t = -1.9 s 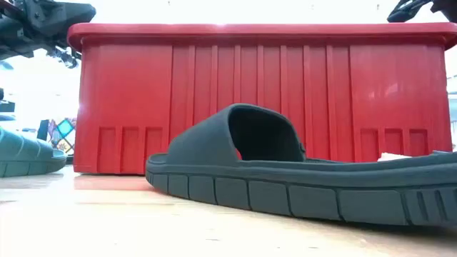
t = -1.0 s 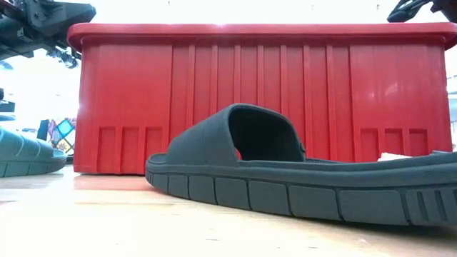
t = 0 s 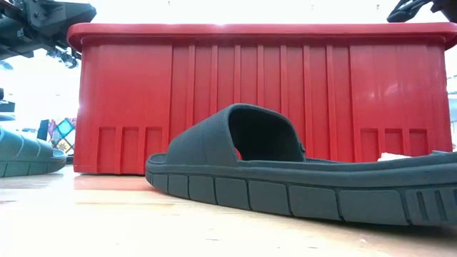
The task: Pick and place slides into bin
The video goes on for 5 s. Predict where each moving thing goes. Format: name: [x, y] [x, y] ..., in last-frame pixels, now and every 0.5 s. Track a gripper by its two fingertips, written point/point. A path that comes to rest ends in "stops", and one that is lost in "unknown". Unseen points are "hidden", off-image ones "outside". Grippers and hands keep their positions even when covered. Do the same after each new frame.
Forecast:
teal slide sandal: [450, 157] [450, 157] [450, 157] [450, 157] [450, 157] [450, 157] [450, 157] [450, 157] [451, 140] [454, 112] hidden
left gripper: [100, 59]/[93, 60] [100, 57]/[93, 59] [99, 53]/[91, 54] [94, 43]/[88, 45] [91, 36]/[85, 39] [89, 30]/[84, 36] [88, 26]/[81, 36] stops

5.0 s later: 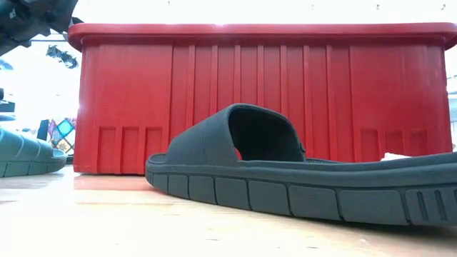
left gripper: [87, 26]/[80, 37] [87, 26]/[80, 37] [87, 23]/[81, 31] [86, 21]/[81, 29] [86, 22]/[81, 29] [86, 23]/[81, 30] [86, 16]/[81, 20] [85, 23]/[81, 27] [76, 7]/[73, 10] [75, 25]/[72, 27] [68, 37]/[64, 40]
right gripper: outside outside [305, 10]/[311, 9] [294, 61]/[303, 61] [288, 93]/[300, 93] [280, 111]/[306, 111] [278, 114]/[307, 114] [277, 111]/[306, 111] [275, 93]/[300, 93] [271, 89]/[294, 89] [269, 99]/[292, 99]

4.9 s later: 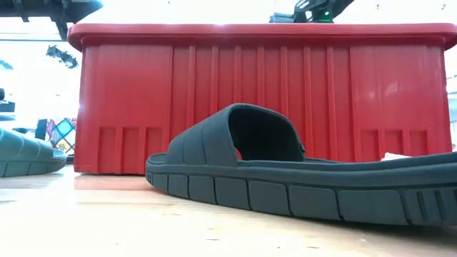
teal slide sandal: [23, 154] [23, 154] [23, 154] [23, 154] [23, 154] [23, 154] [23, 154] [23, 154] [11, 138] [19, 49] hidden
left gripper: [68, 38]/[64, 40] [69, 35]/[65, 38] [67, 29]/[62, 29] [49, 25]/[40, 26] outside outside outside outside outside outside outside
right gripper: [270, 96]/[293, 96] [266, 108]/[288, 108] [266, 108]/[287, 108] [276, 74]/[297, 74] [295, 60]/[316, 60] [316, 51]/[337, 51] [333, 41]/[353, 41] [333, 39]/[353, 39] [332, 37]/[352, 37] [328, 34]/[348, 34] [303, 9]/[318, 7]

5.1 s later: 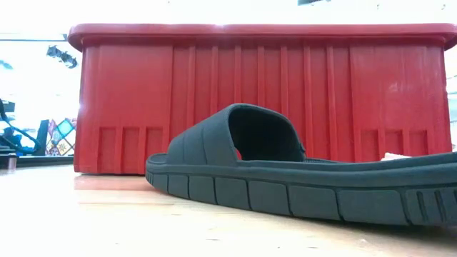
teal slide sandal: hidden hidden [264, 6] [265, 7] [272, 13] hidden hidden hidden hidden hidden hidden
right gripper: [298, 4]/[311, 2] outside outside outside outside outside [283, 57]/[307, 57] [273, 71]/[297, 71] [266, 84]/[291, 84] [264, 94]/[287, 94] [271, 100]/[287, 100]

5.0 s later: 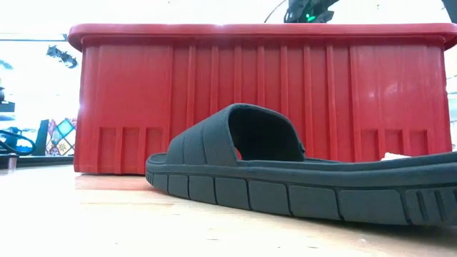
right gripper: [271, 100]/[287, 100] [271, 94]/[287, 94] [286, 80]/[307, 80] [284, 73]/[307, 73] [265, 92]/[289, 92] [247, 110]/[271, 110] [237, 125]/[262, 125] [236, 132]/[259, 132] [237, 116]/[256, 116] [246, 75]/[268, 75] [239, 100]/[264, 100]

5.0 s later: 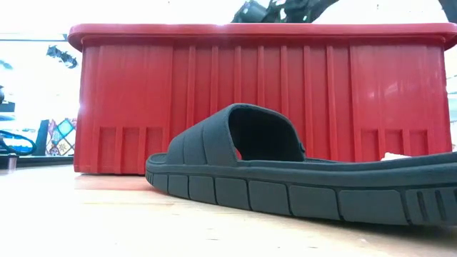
right gripper: [239, 100]/[264, 100] [239, 127]/[264, 127] [244, 141]/[257, 141] [248, 106]/[257, 106] outside outside outside outside outside outside outside

